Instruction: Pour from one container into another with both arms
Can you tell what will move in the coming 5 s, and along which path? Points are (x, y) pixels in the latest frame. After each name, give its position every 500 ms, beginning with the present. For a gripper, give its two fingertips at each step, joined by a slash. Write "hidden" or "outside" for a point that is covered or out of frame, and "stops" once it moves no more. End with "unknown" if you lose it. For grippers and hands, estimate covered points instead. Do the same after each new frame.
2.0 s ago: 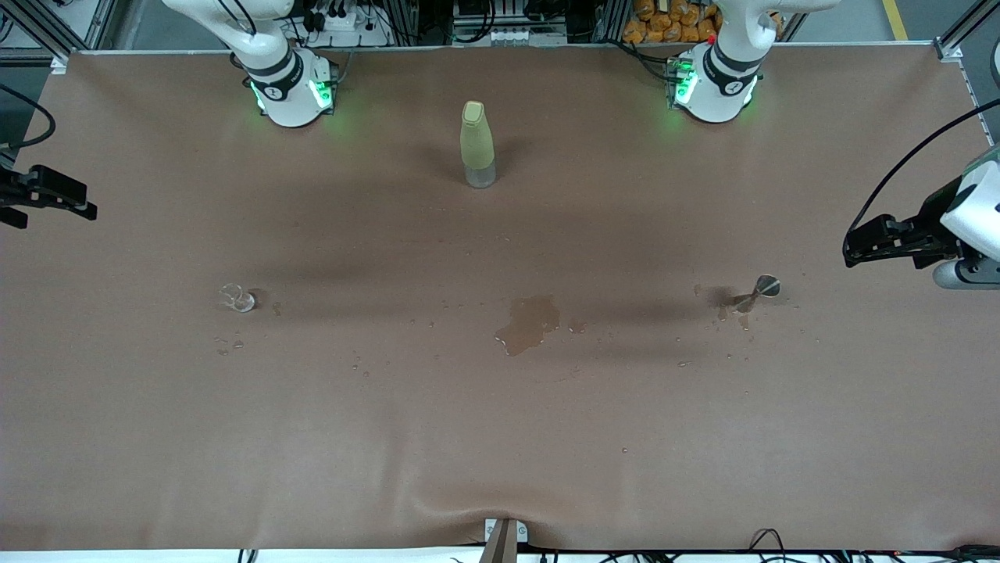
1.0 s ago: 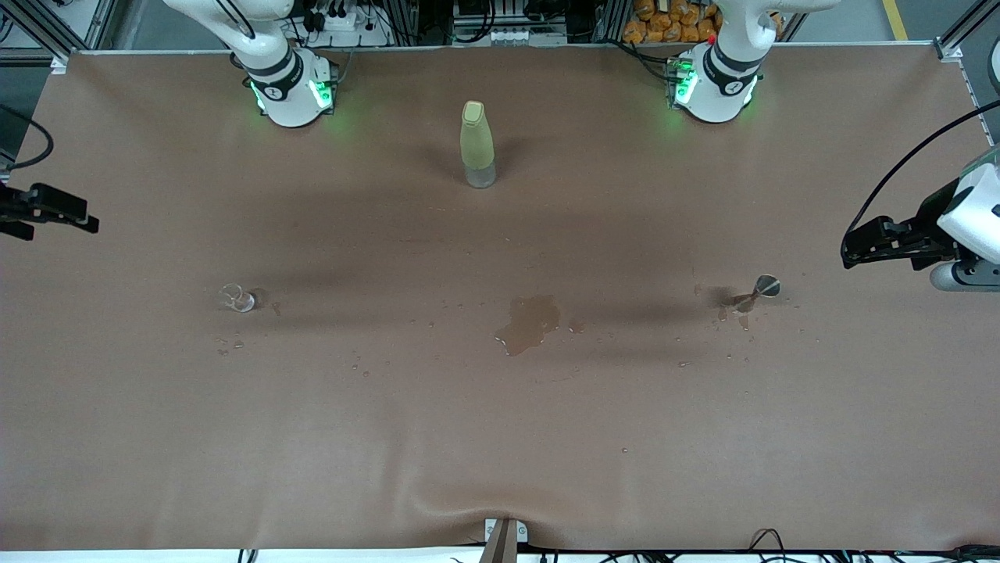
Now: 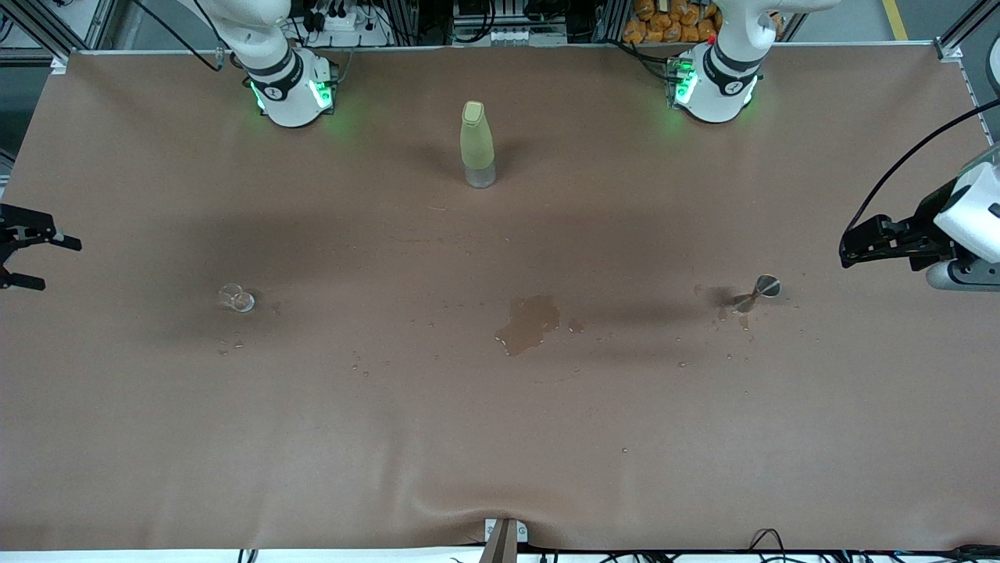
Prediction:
small clear glass: (237, 297) (237, 297) (237, 297) (237, 297) (237, 297) (237, 297) (237, 297) (238, 304) (239, 317) (270, 338) (322, 349)
robot's left gripper: (845, 263)/(910, 265) (863, 255)/(921, 282) (864, 270)/(895, 316) (845, 273)/(857, 324) (830, 273)/(834, 322) (802, 270)/(803, 314) (780, 266)/(778, 307) (760, 270)/(759, 309) (753, 274)/(752, 306) (750, 281)/(749, 299) (755, 296)/(755, 306)
robot's right gripper: (46, 284)/(80, 247) (92, 302)/(108, 257) (144, 318)/(154, 274) (189, 319)/(194, 276) (219, 313)/(223, 273) (227, 316)/(231, 276) (241, 311)/(244, 281) (242, 309)/(244, 288) (245, 328)/(246, 305) (277, 350)/(278, 324) (336, 363)/(339, 336)

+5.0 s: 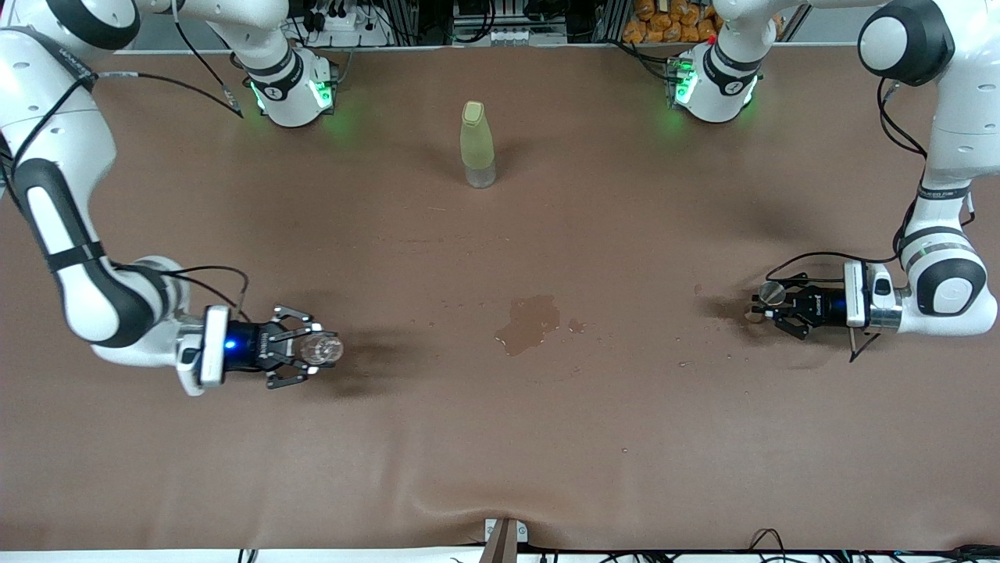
small clear glass: (322, 349) (369, 317) (415, 290) (439, 277) (458, 266) (482, 251) (494, 277) (503, 281) (504, 290) stops
metal jigger: (762, 302) (755, 312) (731, 325) (648, 333) (548, 324) (513, 324) (495, 324) stops
robot's left gripper: (755, 296)/(755, 306) (744, 309)/(744, 318) (727, 324)/(729, 334) (635, 334)/(636, 345) (537, 323)/(537, 334) (502, 322)/(502, 332) (487, 324)/(487, 334) stops
robot's right gripper: (336, 363)/(339, 336) (389, 331)/(394, 304) (430, 306)/(438, 280) (450, 294)/(457, 268) (470, 284)/(477, 257) (494, 265)/(503, 239) (504, 295)/(514, 269) (511, 300)/(521, 275) (512, 307)/(523, 283) (517, 310)/(528, 289) (517, 311)/(527, 293)

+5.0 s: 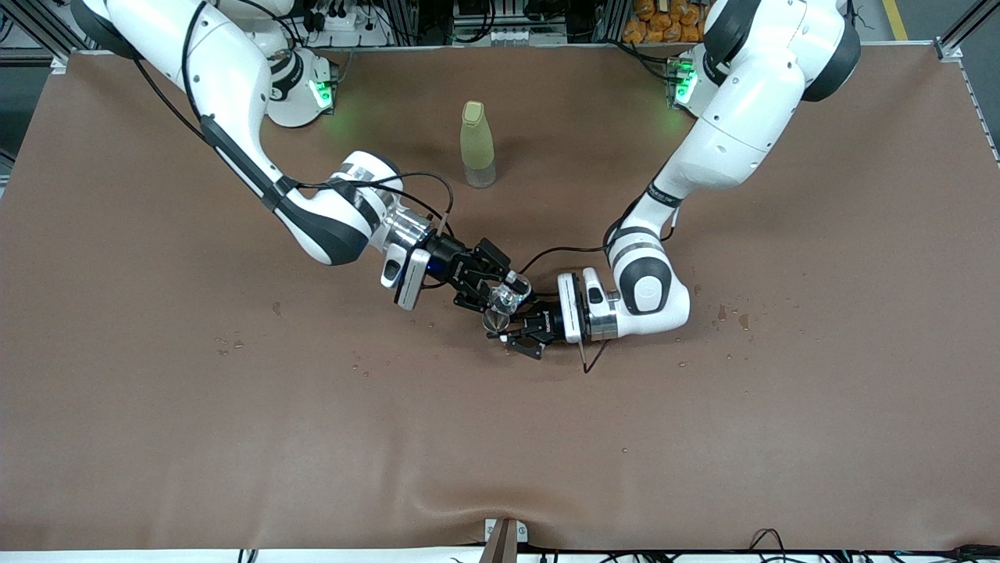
small clear glass: (509, 294) (511, 295) (511, 298) (511, 299) (512, 299) (511, 302) (510, 304) (509, 305) (509, 305) (498, 314) (410, 355)
metal jigger: (495, 325) (495, 327) (496, 328) (497, 328) (497, 328) (497, 328) (497, 329) (498, 331) (502, 334) (521, 338) (594, 326)
robot's left gripper: (487, 326)/(488, 336) (487, 328)/(488, 338) (488, 328)/(489, 338) (488, 329)/(489, 339) (488, 330)/(490, 340) (488, 330)/(490, 340) (489, 331)/(490, 341) (489, 331)/(490, 341) (493, 337)/(495, 347) (513, 343)/(514, 353) (579, 330)/(580, 340)
robot's right gripper: (517, 311)/(527, 293) (519, 310)/(528, 295) (515, 316)/(523, 304) (516, 316)/(523, 306) (520, 314)/(525, 306) (521, 314)/(523, 310) (519, 316)/(519, 316) (519, 315)/(516, 319) (519, 317)/(517, 318) (509, 328)/(514, 319) (418, 378)/(427, 360)

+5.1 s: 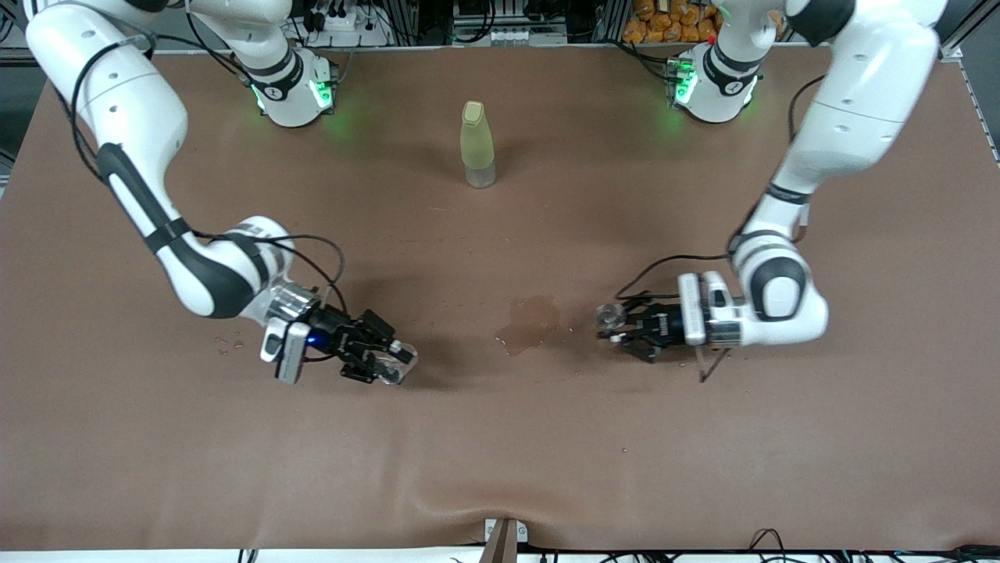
small clear glass: (397, 361) (326, 341) (242, 312) (214, 292) (224, 288) (228, 291) stops
metal jigger: (605, 324) (712, 308) (761, 295) (747, 293) stops
robot's left gripper: (595, 325)/(596, 336) (717, 305)/(717, 315) (752, 291)/(753, 300) (740, 288)/(741, 297) (734, 284)/(736, 299) (744, 280)/(746, 302) (780, 282)/(783, 307) (828, 293)/(831, 323) (826, 299)/(830, 338) (862, 291)/(883, 349) (868, 318)/(921, 343)
robot's right gripper: (406, 380)/(414, 361) (335, 353)/(335, 332) (254, 319)/(254, 296) (219, 303)/(221, 281) (238, 296)/(240, 275) (234, 302)/(237, 274) (217, 306)/(219, 265) (145, 315)/(139, 266) (158, 332)/(153, 283) (126, 307)/(148, 263) (129, 296)/(169, 260)

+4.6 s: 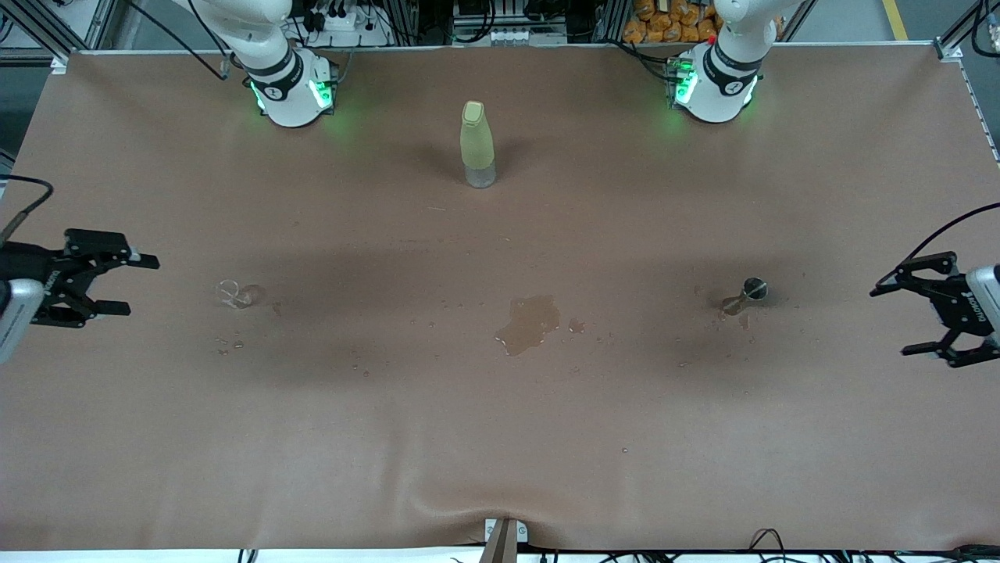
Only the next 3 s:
robot's left gripper: (874, 295)/(905, 348) (863, 325)/(919, 340) (877, 338)/(928, 321) (891, 331)/(947, 319) (883, 329)/(941, 319) (870, 308)/(934, 300) (874, 306)/(938, 299)
robot's right gripper: (130, 307)/(157, 265) (115, 289)/(159, 255) (74, 247)/(134, 229) (38, 234)/(98, 230) (25, 223)/(81, 225) (30, 225)/(89, 231) (41, 227)/(99, 234)

